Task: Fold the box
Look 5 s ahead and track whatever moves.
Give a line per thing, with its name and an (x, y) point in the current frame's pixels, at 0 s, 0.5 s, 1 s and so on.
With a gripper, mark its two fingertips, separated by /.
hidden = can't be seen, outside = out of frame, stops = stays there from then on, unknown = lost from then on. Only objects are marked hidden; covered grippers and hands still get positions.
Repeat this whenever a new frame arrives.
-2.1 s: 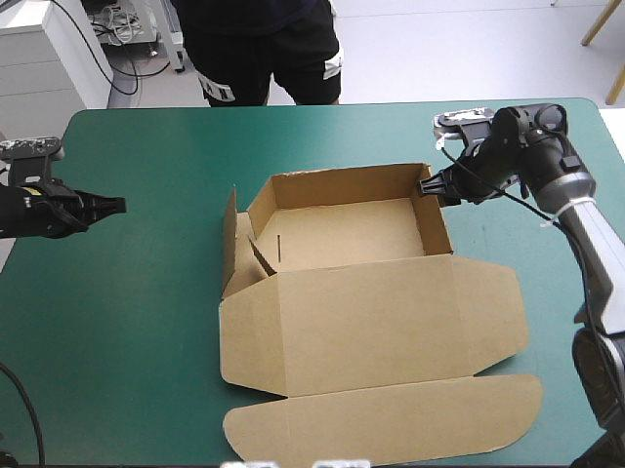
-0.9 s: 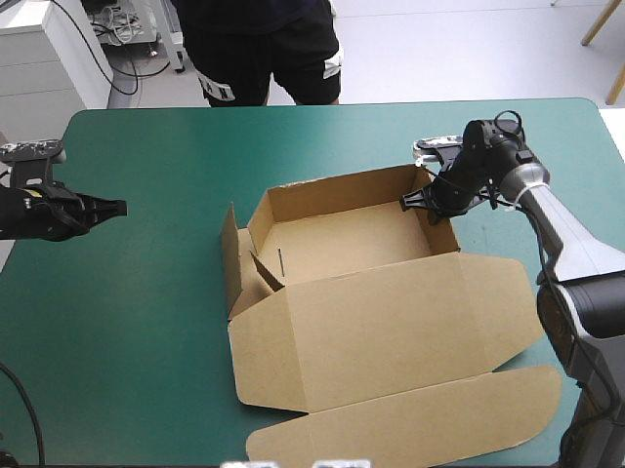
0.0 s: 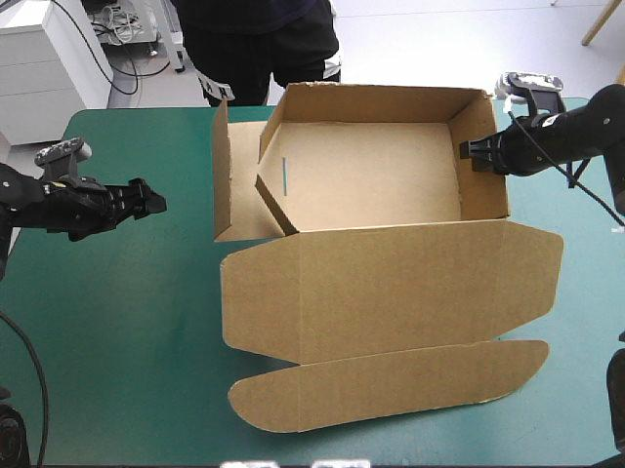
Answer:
brown cardboard box: (380, 250) (359, 250) (330, 266) (309, 282) (287, 298) (268, 312) (271, 315) (268, 320) (278, 323) (306, 320) (334, 324)
left gripper: (165, 207)/(162, 200) (193, 187)/(192, 181) (197, 192)/(196, 185) (200, 193)/(199, 185) (203, 193)/(202, 184) (194, 208)/(193, 200) (187, 231)/(186, 224) (167, 245)/(165, 240) (178, 254)/(172, 253) (215, 242)/(207, 242) (251, 240)/(243, 240)
right gripper: (474, 168)/(484, 169) (454, 167)/(465, 169) (415, 174)/(426, 175) (385, 183)/(395, 184) (355, 193)/(365, 193) (330, 201)/(339, 201) (328, 204)/(338, 204) (328, 210)/(338, 210) (338, 217)/(347, 217) (371, 218)/(380, 217) (405, 226)/(413, 224)

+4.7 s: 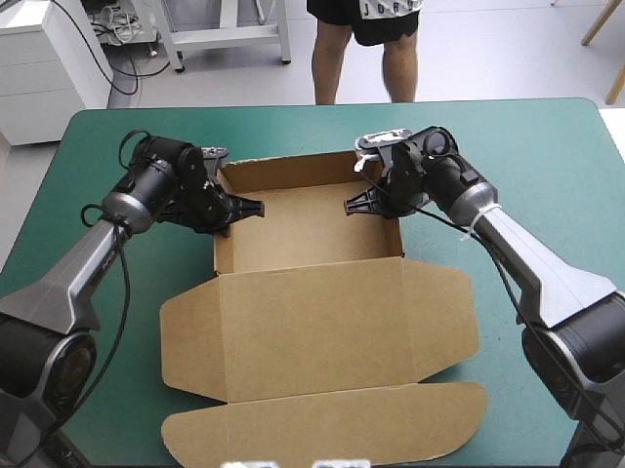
brown cardboard box: (316, 319) (341, 327) (338, 330) (338, 330) (338, 330) (338, 330) (338, 330) (393, 316) (475, 295) (557, 275) (570, 277)
left gripper: (229, 235)/(222, 235) (259, 242)/(251, 242) (260, 241)/(252, 241) (249, 208)/(237, 206) (237, 176)/(222, 172) (203, 207)/(190, 206) (158, 274)/(147, 280) (144, 318)/(135, 325) (146, 349)/(138, 355) (148, 381)/(141, 386) (147, 381)/(140, 386)
right gripper: (385, 217)/(394, 216) (412, 230)/(421, 228) (413, 237)/(422, 236) (416, 215)/(435, 215) (418, 193)/(448, 193) (415, 203)/(446, 201) (408, 230)/(436, 227) outside outside outside outside

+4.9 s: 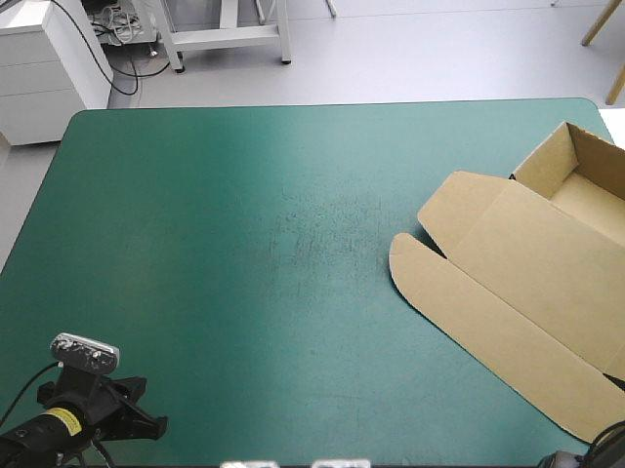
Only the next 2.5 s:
left gripper: (146, 381)/(139, 386) (158, 380)/(152, 385) stops
right gripper: outside outside (598, 292)/(623, 292) (559, 365)/(591, 365) (555, 391)/(585, 393) (556, 400)/(584, 403)

